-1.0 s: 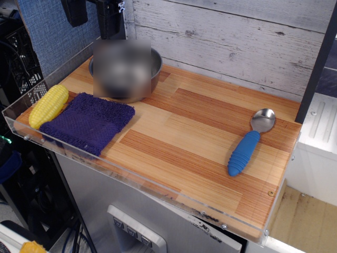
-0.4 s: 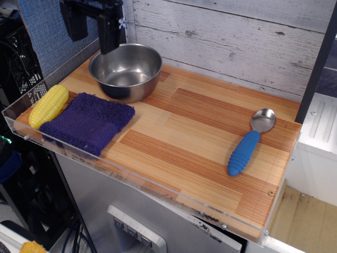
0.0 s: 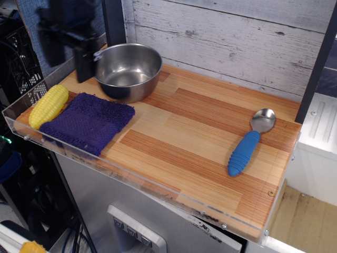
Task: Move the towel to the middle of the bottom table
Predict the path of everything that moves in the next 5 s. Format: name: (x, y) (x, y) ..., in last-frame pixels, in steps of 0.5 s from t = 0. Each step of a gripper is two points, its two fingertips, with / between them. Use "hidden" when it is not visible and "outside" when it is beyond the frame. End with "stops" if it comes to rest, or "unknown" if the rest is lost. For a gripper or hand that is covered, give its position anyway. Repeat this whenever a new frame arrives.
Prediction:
purple towel: (88, 122) (88, 122) (88, 122) (88, 122) (88, 122) (87, 123) (126, 140) (151, 148) (168, 154) stops
black robot gripper: (57, 65)/(83, 82) (55, 96)/(81, 112) (73, 112)/(97, 127) (71, 119)/(94, 135) (68, 125)/(90, 141) (64, 128)/(88, 143) (99, 147)/(123, 167) (127, 156)/(153, 180) (146, 163)/(172, 189) (133, 135)/(163, 158) (128, 81)/(159, 100)

